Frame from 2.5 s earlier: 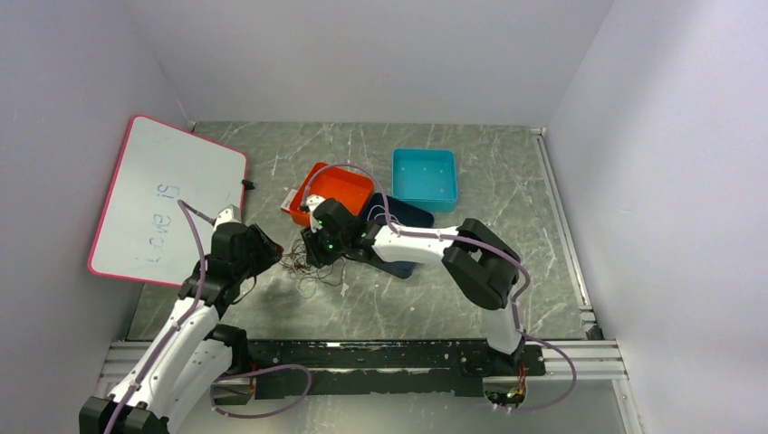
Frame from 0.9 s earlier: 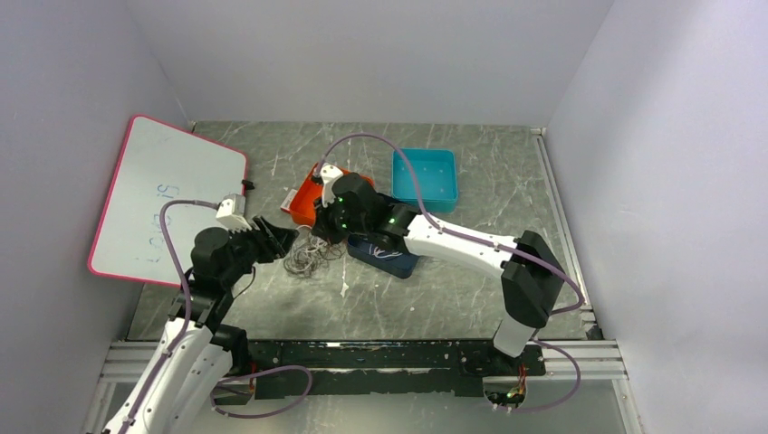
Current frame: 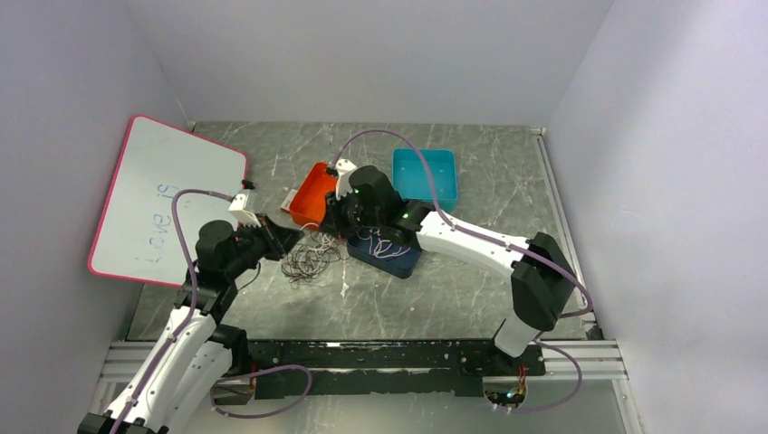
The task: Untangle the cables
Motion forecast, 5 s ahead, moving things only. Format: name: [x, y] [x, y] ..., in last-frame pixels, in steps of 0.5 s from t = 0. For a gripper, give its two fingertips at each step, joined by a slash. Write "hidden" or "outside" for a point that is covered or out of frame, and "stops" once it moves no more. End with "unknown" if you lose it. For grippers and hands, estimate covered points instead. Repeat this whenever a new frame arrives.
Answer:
white cable: [316, 245] [317, 246] [318, 245] [319, 242] [325, 214] [328, 189] [320, 182] [312, 180] [312, 176] [343, 161] [373, 149]
robot's left gripper: [301, 231]/[302, 231] [308, 234]/[308, 234] [311, 234]/[311, 234] [305, 232]/[313, 234] [300, 223]/[315, 226] [301, 225]/[315, 229] [303, 225]/[318, 230] [313, 218]/[327, 221] [321, 209]/[322, 210] [303, 226]/[304, 225] [287, 251]/[291, 248]
robot's right gripper: [319, 228]/[321, 226] [319, 230]/[329, 217] [315, 234]/[323, 218] [319, 226]/[319, 226] [333, 200]/[333, 200] [341, 174]/[342, 174] [323, 161]/[323, 161] [313, 160]/[313, 161] [315, 162]/[316, 162] [339, 146]/[339, 146] [383, 132]/[383, 132]

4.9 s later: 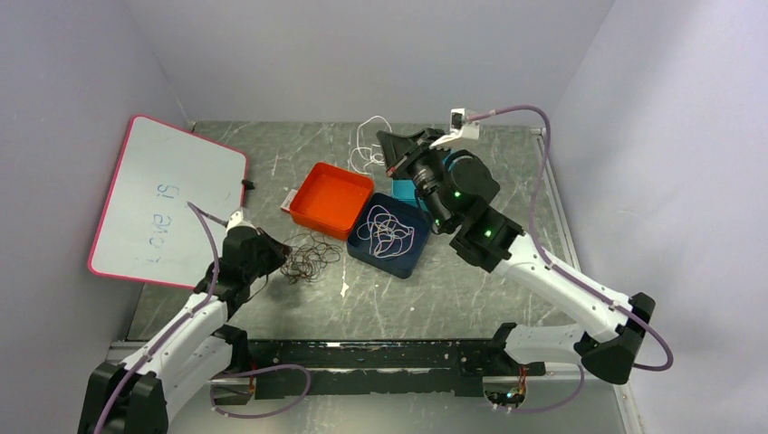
white cable: [370, 149] [365, 173] [356, 201] [350, 205] [344, 207] [342, 205] [340, 202] [342, 200] [338, 204] [334, 203] [340, 190]
robot's left gripper: [289, 249]/[290, 248] [273, 235]/[291, 226] [299, 201]/[316, 202] [318, 194]/[334, 196] [321, 189]/[335, 189] [326, 180]/[335, 180] [337, 192]/[343, 193] [332, 186]/[332, 186] [333, 193]/[333, 194] stops
robot's right gripper: [381, 132]/[381, 132] [370, 156]/[370, 156] [360, 185]/[360, 185] [350, 187]/[351, 187] [345, 190]/[346, 190] [341, 191]/[342, 191] [341, 184]/[342, 184] [355, 182]/[356, 182] [350, 181]/[359, 178] [335, 181]/[349, 177] [362, 165]/[372, 165]

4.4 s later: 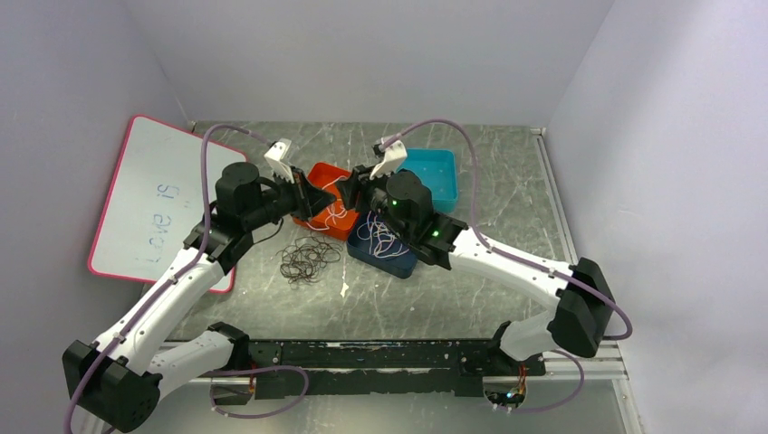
white cable: [332, 206] [339, 192] [338, 195] [335, 208] [332, 210] [324, 207] [325, 202] [325, 197] [339, 193] [340, 182] [337, 176]
robot's left gripper: [335, 196]/[336, 197] [337, 193]/[337, 193] [329, 197]/[329, 198] [329, 192]/[330, 192] [334, 186]/[335, 187] [335, 187]/[336, 188] [336, 188]/[337, 189] [333, 180]/[334, 181] [326, 162]/[327, 163] [310, 129]/[310, 129] [298, 103]/[298, 103]
robot's right gripper: [336, 181]/[351, 176] [352, 169]/[364, 169] [391, 169]/[398, 170] [370, 176]/[384, 168] [334, 212]/[345, 193] [335, 197]/[348, 179] [329, 181]/[337, 173] [331, 187]/[337, 182] [340, 204]/[345, 200] [347, 217]/[352, 214] [357, 231]/[370, 221]

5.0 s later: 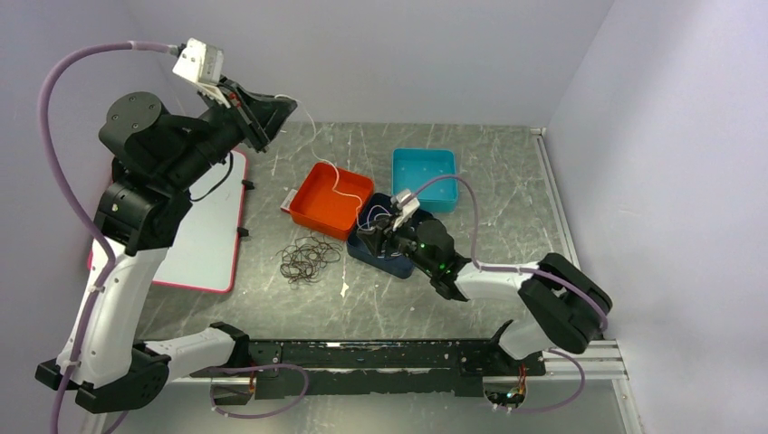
white cable: [336, 175] [335, 177] [335, 184] [345, 185] [316, 182] [286, 180] [246, 170] [275, 179] [310, 187] [317, 193] [320, 192]
robot's left gripper: [295, 100]/[296, 100] [302, 105]/[303, 106] [326, 134]/[327, 135] [325, 139]/[326, 139] [256, 138]/[257, 138] [195, 134]/[196, 134] [223, 126]/[224, 126] [280, 129]/[281, 130] [308, 132]/[308, 132] [315, 138]/[316, 138] [318, 140]/[318, 140]
robot's right gripper: [358, 232]/[371, 221] [363, 230]/[380, 211] [347, 196]/[365, 173] [353, 167]/[377, 155] [453, 160]/[482, 169] [496, 186]/[530, 199] [441, 179]/[474, 173] [387, 187]/[407, 165] [343, 194]/[362, 181] [332, 186]/[348, 184] [313, 190]/[329, 188]

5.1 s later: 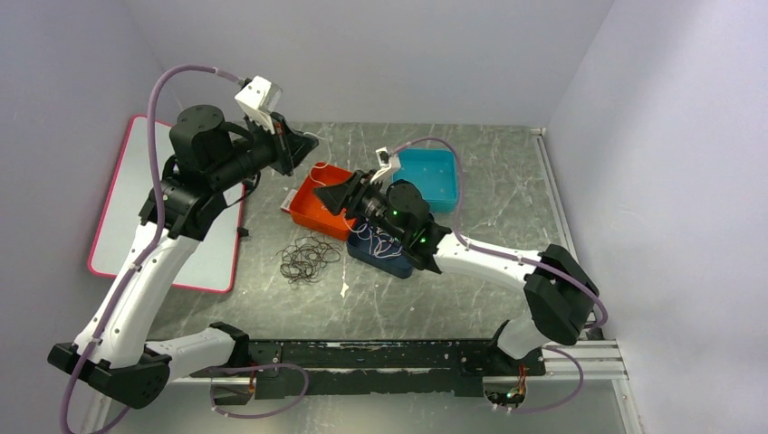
white cable: [329, 189] [317, 189] [334, 178] [377, 187] [398, 194] [395, 205] [389, 219] [387, 227] stops
robot's left gripper: [318, 140]/[319, 140] [318, 141]/[318, 141] [321, 161]/[324, 162] [318, 164]/[342, 174] [314, 179]/[339, 188] [310, 185]/[336, 193] [309, 189]/[335, 196] [308, 192]/[334, 199] stops
robot's right gripper: [314, 189]/[324, 188] [318, 190]/[319, 190] [340, 172]/[341, 172] [391, 163]/[391, 163] [407, 162]/[407, 162] [402, 181]/[402, 181] [401, 199]/[401, 199] [404, 216]/[405, 216] [396, 213]/[405, 212] [406, 202]/[419, 199] [379, 220]/[387, 217]

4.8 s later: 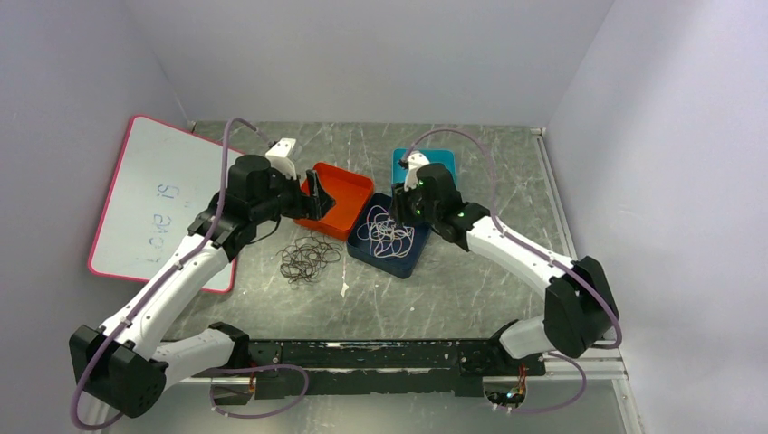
robot's left gripper: [308, 196]/[334, 201] [307, 200]/[334, 205] [306, 202]/[333, 207] [297, 207]/[326, 208] [285, 220]/[316, 216] [284, 234]/[313, 227] [281, 232]/[310, 224] [281, 231]/[310, 224] [281, 232]/[310, 224] [275, 229]/[304, 222] [277, 212]/[306, 215]
robot's right gripper: [389, 212]/[399, 209] [368, 234]/[374, 231] [383, 239]/[383, 239] [384, 230]/[391, 227] [387, 213]/[404, 207] [345, 239]/[360, 234] [338, 252]/[353, 251] [335, 255]/[350, 254] [335, 244]/[339, 244] [335, 219]/[336, 219] [326, 223]/[327, 222]

